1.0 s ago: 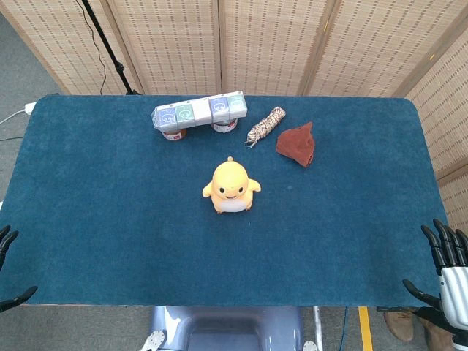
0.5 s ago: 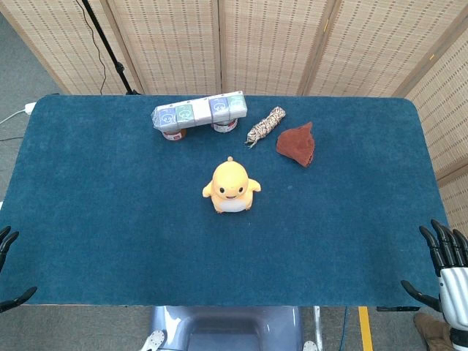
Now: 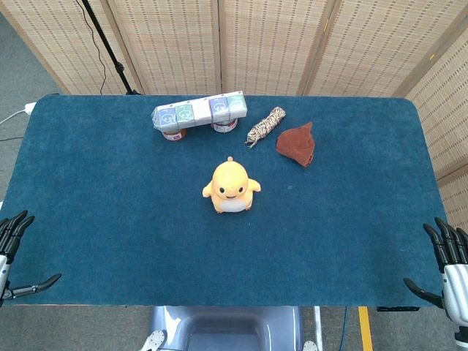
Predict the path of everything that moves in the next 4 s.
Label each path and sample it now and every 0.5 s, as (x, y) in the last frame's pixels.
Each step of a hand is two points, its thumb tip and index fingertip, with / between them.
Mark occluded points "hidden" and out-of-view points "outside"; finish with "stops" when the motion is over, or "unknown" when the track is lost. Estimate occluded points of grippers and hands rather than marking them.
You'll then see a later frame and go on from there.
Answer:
left robot hand: (61, 275)/(34, 217) (113, 227)/(97, 167) (211, 195)/(208, 136) (246, 189)/(243, 139) (260, 192)/(258, 146) (265, 197)/(263, 154) (269, 195)/(268, 149) (235, 189)/(233, 134) (153, 207)/(154, 151)
right robot hand: (404, 279)/(424, 224) (409, 274)/(431, 220) (416, 269)/(443, 215) (422, 266)/(451, 213) (427, 265)/(458, 212) (428, 265)/(461, 211) (428, 266)/(460, 212) (425, 267)/(456, 213) (422, 269)/(451, 214)

